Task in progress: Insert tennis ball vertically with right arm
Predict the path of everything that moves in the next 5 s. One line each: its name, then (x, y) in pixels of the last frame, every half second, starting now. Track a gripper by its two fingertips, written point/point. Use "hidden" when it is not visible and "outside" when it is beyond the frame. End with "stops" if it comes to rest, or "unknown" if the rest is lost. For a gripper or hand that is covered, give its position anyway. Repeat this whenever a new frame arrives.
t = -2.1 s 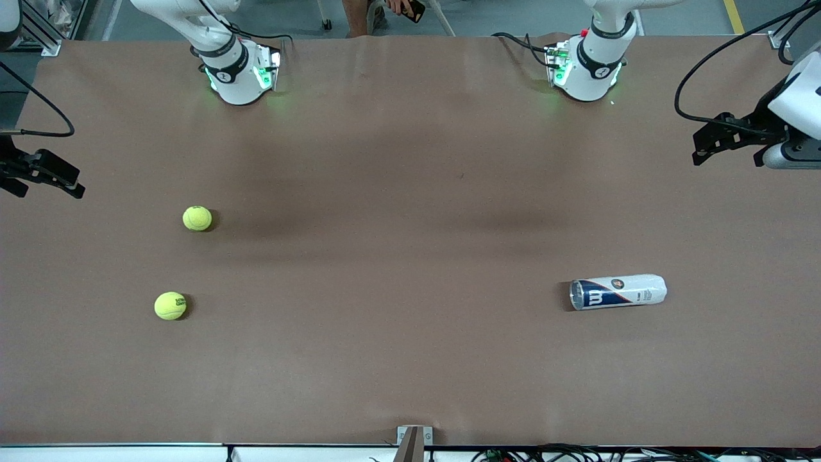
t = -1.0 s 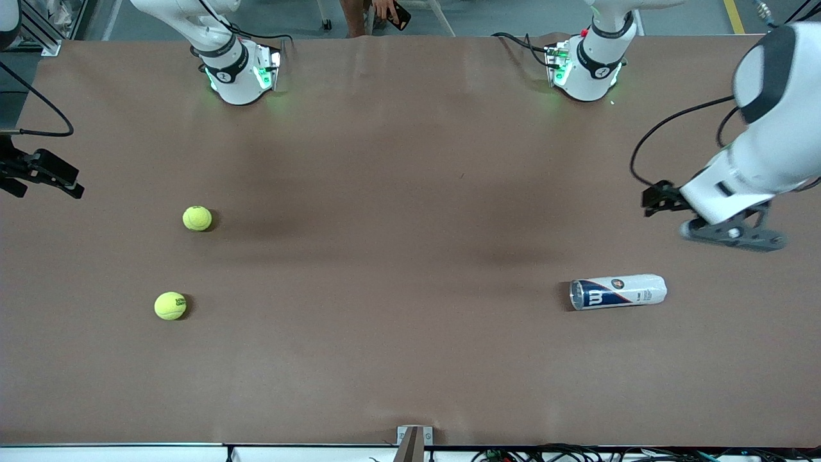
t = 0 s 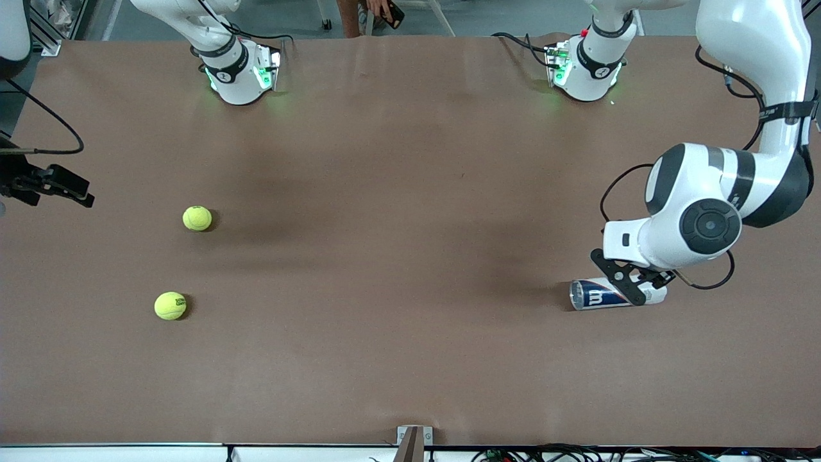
white and blue tennis ball can: (618, 291) (618, 291) (618, 291) (618, 291) (618, 291) (619, 292) (620, 294) (621, 297) (614, 297) (584, 296) (512, 279)
robot's left gripper: (611, 243)/(640, 275) (612, 257)/(632, 291) (596, 263)/(609, 297) (601, 267)/(611, 302) (610, 273)/(619, 308) (615, 277)/(624, 311) (616, 278)/(625, 311) (620, 284)/(628, 310) (615, 286)/(622, 311) (584, 282)/(588, 309) (524, 266)/(527, 294)
robot's right gripper: (40, 202)/(91, 203) (59, 214)/(106, 216) (79, 222)/(123, 224) (112, 222)/(151, 223) (145, 217)/(181, 218) (166, 216)/(198, 217) (173, 216)/(203, 219) (174, 216)/(205, 219) (177, 215)/(207, 218) (182, 215)/(208, 217) (186, 216)/(207, 218)

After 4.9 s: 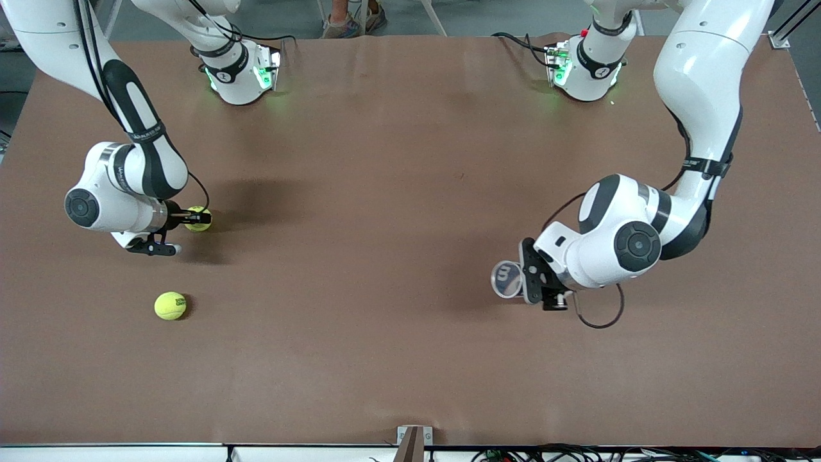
yellow tennis ball: (198, 218) (186, 224) (160, 239) (229, 243) (301, 240) (353, 237) (387, 240) (400, 240) (410, 241) (415, 243) (418, 245)
white and blue tennis ball can: (523, 281) (461, 271) (427, 264) (421, 261) (416, 259) (418, 259) (422, 259) stops
robot's left gripper: (536, 268)/(539, 296) (467, 266)/(466, 294) (424, 256)/(423, 283) (408, 247)/(408, 274) (414, 251)/(414, 277) stops
robot's right gripper: (186, 216)/(207, 218) (174, 220)/(195, 222) (145, 239)/(169, 240) (212, 251)/(231, 249) (293, 241)/(315, 234) (343, 237)/(366, 231) (380, 241)/(403, 237) (390, 243)/(414, 240) (401, 241)/(425, 238) (404, 241)/(428, 238) (408, 243)/(431, 240)

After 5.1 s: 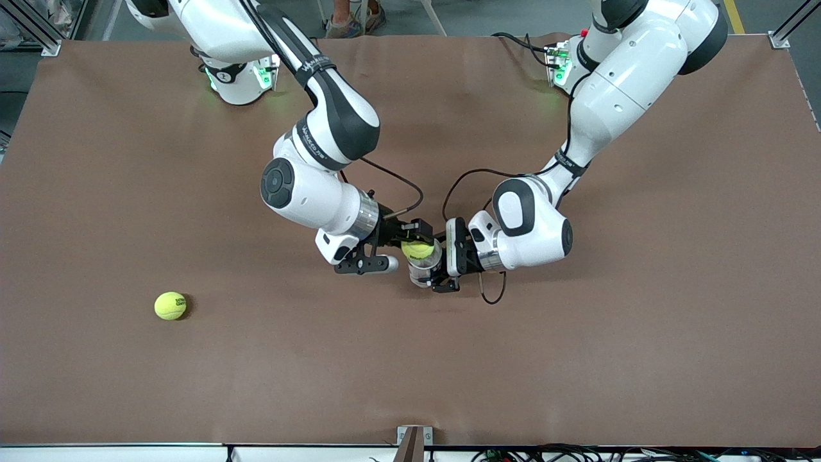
yellow tennis ball: (418, 245) (425, 263) stops
robot's right gripper: (407, 244)/(431, 241) (401, 245)/(436, 241) (314, 262)/(352, 264) (161, 278)/(198, 285) (140, 284)/(177, 291) (147, 291)/(183, 297) (139, 296)/(174, 300) (144, 298)/(178, 302) (147, 299)/(180, 303) stops

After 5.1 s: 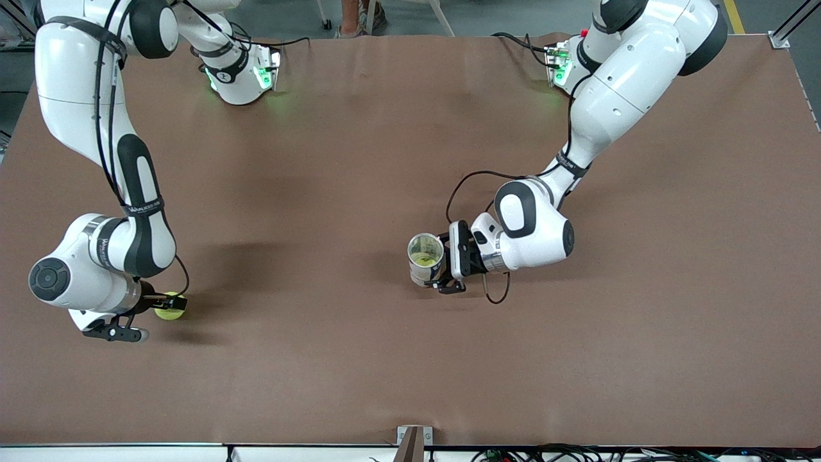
yellow tennis ball: (171, 305) (171, 306) (174, 307) (203, 297) (308, 267) (386, 243) (407, 243) (416, 242) (420, 243) (423, 250) (425, 256)
robot's right gripper: (152, 302)/(181, 305) (153, 302)/(182, 306) (161, 304)/(184, 306) (178, 299)/(202, 299) (307, 262)/(330, 261) (375, 235)/(399, 240) (396, 239)/(419, 244) (405, 236)/(428, 242) (409, 234)/(432, 239) (406, 235)/(440, 242) (398, 237)/(433, 245)

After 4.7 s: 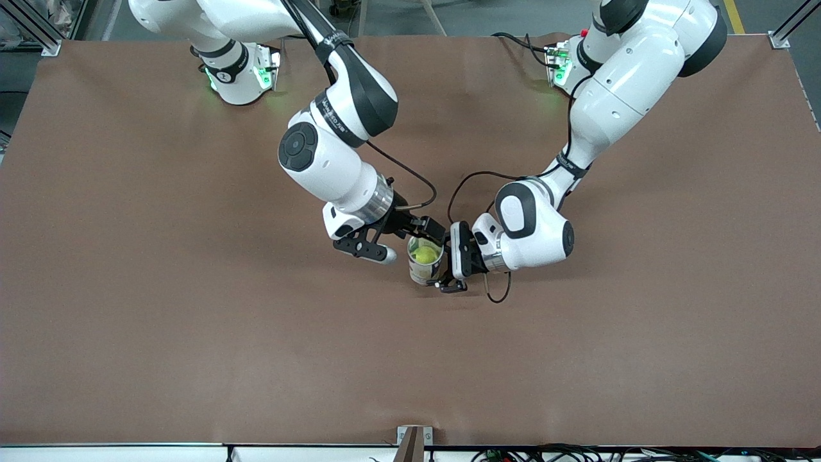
robot's left gripper: (427, 252)/(428, 282) (430, 251)/(431, 284) (463, 260)/(465, 293) (511, 276)/(519, 312) (537, 283)/(558, 314) (589, 280)/(626, 302) (646, 251)/(696, 257) (692, 171)/(748, 167) (687, 148)/(742, 146) (683, 135)/(739, 139) (681, 136)/(736, 139)
robot's right gripper: (406, 234)/(441, 242) (353, 243)/(389, 253) (216, 230)/(257, 239) (90, 215)/(132, 223) (60, 214)/(107, 221) outside/(47, 203) outside/(44, 206) outside/(36, 197) (1, 195)/(53, 200) (8, 185)/(61, 188) (10, 185)/(64, 188)

